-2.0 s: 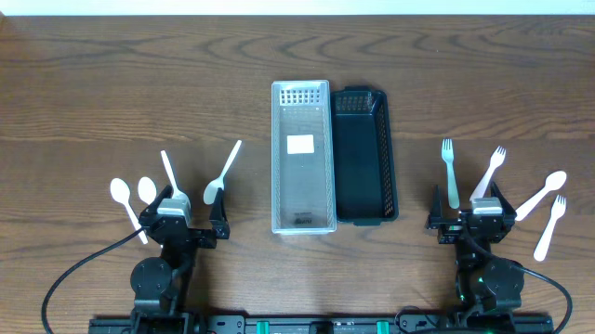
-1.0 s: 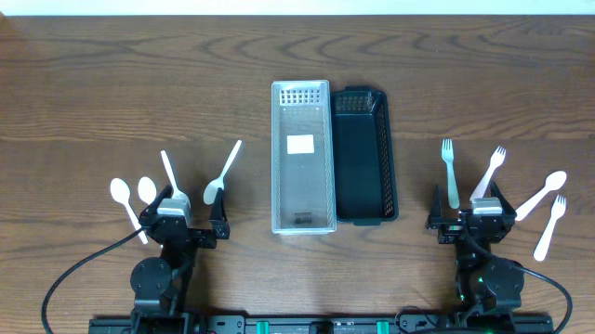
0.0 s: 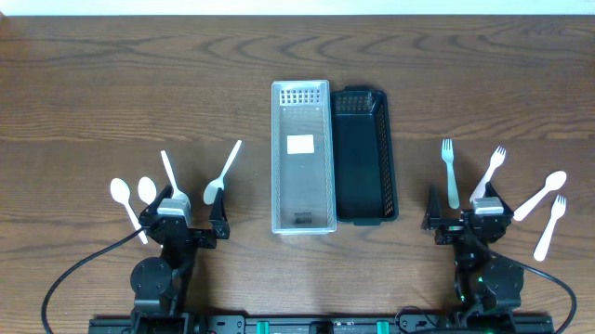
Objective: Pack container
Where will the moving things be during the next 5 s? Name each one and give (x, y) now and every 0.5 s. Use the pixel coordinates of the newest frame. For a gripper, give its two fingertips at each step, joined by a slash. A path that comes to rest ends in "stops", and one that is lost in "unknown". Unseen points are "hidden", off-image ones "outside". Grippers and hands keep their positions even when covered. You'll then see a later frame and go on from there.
light blue plastic fork: (450, 173) (450, 173) (450, 173) (450, 173) (450, 173) (450, 173) (449, 173) (446, 163) (415, 145) (358, 145) (356, 161)
robot's left gripper: (170, 187)/(219, 190) (164, 187)/(214, 188) (162, 172)/(213, 169) (164, 175)/(214, 171) stops
robot's right gripper: (434, 187)/(485, 184) (435, 174)/(485, 173) (445, 125)/(497, 125) (434, 155)/(474, 158) (430, 170)/(466, 173) (437, 172)/(457, 174) (444, 172)/(451, 173) (447, 174)/(450, 174) (412, 112)/(415, 112) (354, 146)/(362, 145) (360, 120)/(407, 120)

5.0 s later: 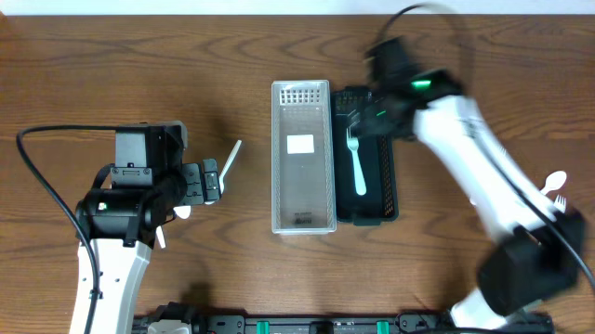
white plastic fork: (488, 175) (488, 175) (488, 175) (488, 175) (488, 175) (486, 174) (484, 176) (464, 141) (379, 158) (355, 179) (351, 183)
robot's right gripper: (360, 120)/(407, 120) (504, 117)/(546, 144) (481, 146)/(519, 168) (476, 149)/(513, 169) (476, 146)/(512, 166) (487, 154)/(500, 161) (489, 159)/(496, 163) (462, 108)/(470, 111) (356, 138)/(364, 137) (345, 151)/(368, 149) (493, 83)/(536, 107)

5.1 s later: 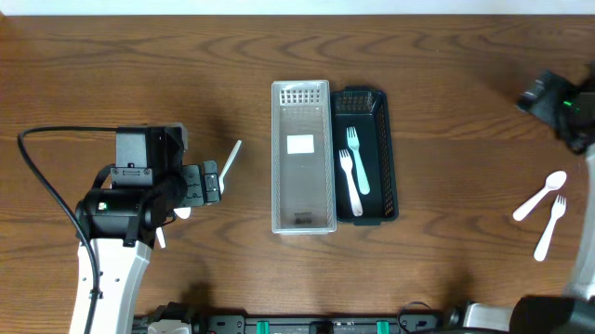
white wide-handled plastic spoon: (540, 195) (540, 195) (540, 195) (540, 195) (538, 193) (531, 189) (525, 187) (446, 158) (378, 144) (359, 161) (359, 161)
robot's right gripper: (529, 95)/(573, 128) (533, 163)/(563, 199) (520, 170)/(548, 203) (518, 173)/(547, 205) (524, 180)/(540, 198) (530, 186)/(535, 192) (526, 190)/(529, 192) (456, 124)/(460, 125) (367, 148)/(372, 148) (359, 141)/(383, 143) (558, 130)/(587, 158)

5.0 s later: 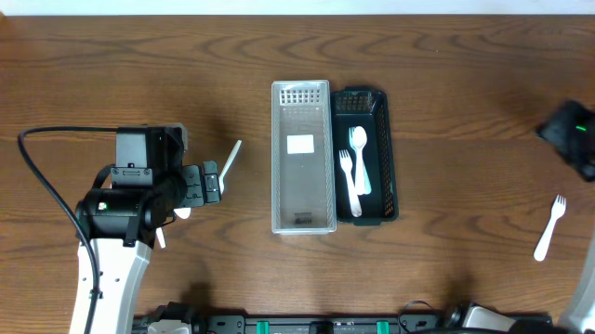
white plastic fork: (550, 227) (550, 227) (550, 227) (550, 227) (549, 227) (547, 225) (536, 195) (435, 158) (381, 165) (372, 173) (372, 173)
robot's left gripper: (165, 179)/(214, 176) (165, 180)/(214, 176) (165, 182)/(214, 178) (165, 182)/(214, 178) (165, 182)/(214, 178) (165, 182)/(214, 178) (165, 182)/(214, 178) (165, 182)/(214, 178) (165, 182)/(214, 178) (165, 182)/(214, 178) (163, 167)/(213, 168)
robot's right gripper: (550, 125)/(578, 151) (565, 171)/outside (540, 190)/(578, 218) (540, 201)/(575, 229) (548, 203)/(571, 221) (555, 205)/(563, 212) (546, 178)/(554, 184) (432, 113)/(442, 113) (362, 144)/(374, 142) (353, 136)/(379, 133) (479, 98)/(534, 114)

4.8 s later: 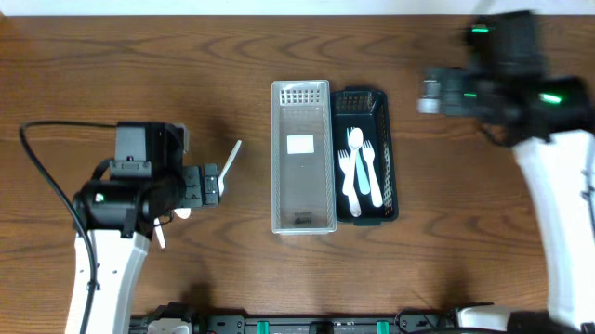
white thin-handled plastic spoon: (222, 173) (222, 173) (222, 173) (222, 173) (224, 175) (236, 172) (264, 162) (289, 160) (300, 183) (296, 180) (296, 180)
robot's left gripper: (163, 182)/(214, 180) (179, 155)/(225, 160) (203, 164)/(242, 174) (205, 175)/(243, 185) (220, 179)/(228, 182) (224, 180)/(225, 180) (233, 140)/(234, 140) (293, 154)/(294, 154) (289, 170)/(316, 174) (187, 150)/(241, 148) (141, 166)/(186, 151)
robot's right gripper: (431, 86)/(487, 91) (472, 140)/(520, 158) (459, 163)/(504, 181) stops

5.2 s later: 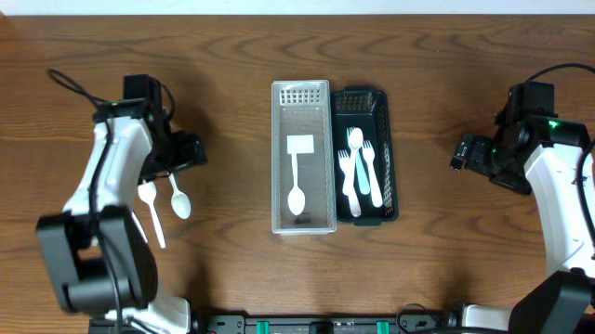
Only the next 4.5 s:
white thin-handled plastic spoon: (296, 180) (296, 180) (296, 180) (296, 180) (296, 180) (296, 180) (305, 179) (315, 177) stops
white thin-handled plastic spoon: (176, 186) (176, 186) (177, 185) (181, 185) (194, 181) (257, 160) (290, 167) (297, 182) stops
robot's left gripper: (157, 175)/(199, 162) (164, 188)/(203, 175) (172, 188)/(195, 181) (182, 185)/(186, 184) (184, 190)/(185, 190) (247, 144)/(248, 144) (302, 160)/(302, 160) (291, 160)/(307, 163) (138, 153)/(190, 138) (100, 196)/(141, 166)

